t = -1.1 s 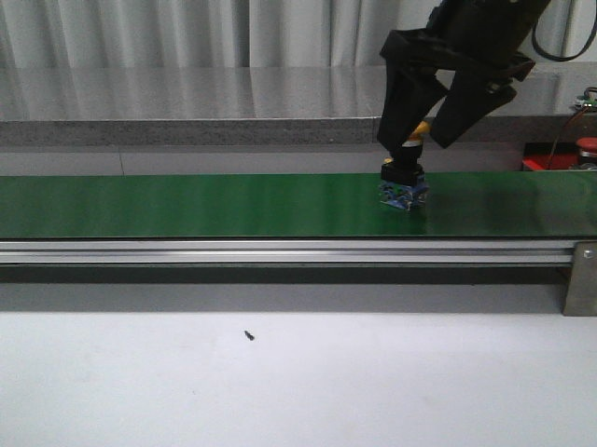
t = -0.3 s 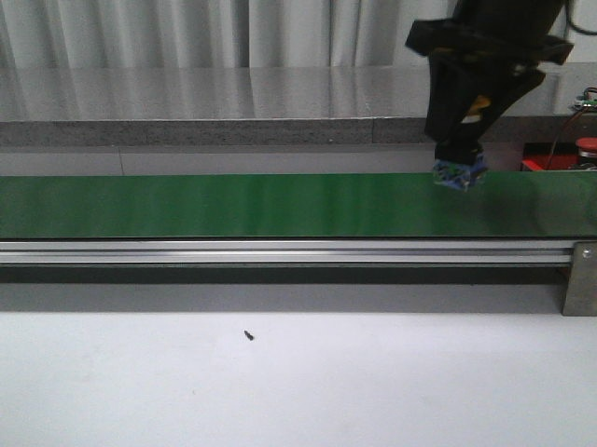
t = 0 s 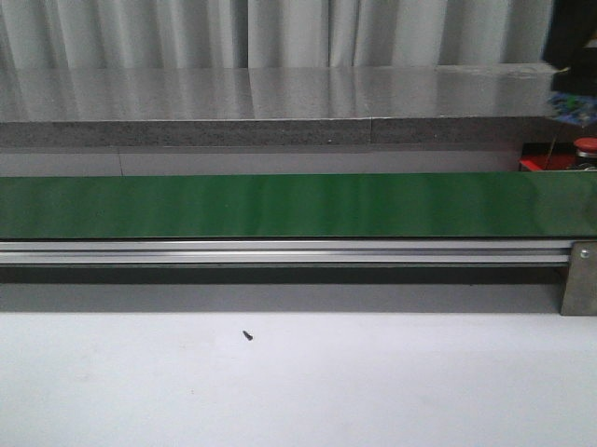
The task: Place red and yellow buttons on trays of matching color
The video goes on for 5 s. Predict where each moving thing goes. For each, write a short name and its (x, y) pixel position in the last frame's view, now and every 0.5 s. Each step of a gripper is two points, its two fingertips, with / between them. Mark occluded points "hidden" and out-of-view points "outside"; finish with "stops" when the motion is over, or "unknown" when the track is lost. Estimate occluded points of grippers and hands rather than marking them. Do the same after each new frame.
robot's right gripper: (555, 65)/(588, 68) outside outside outside outside outside outside outside stops

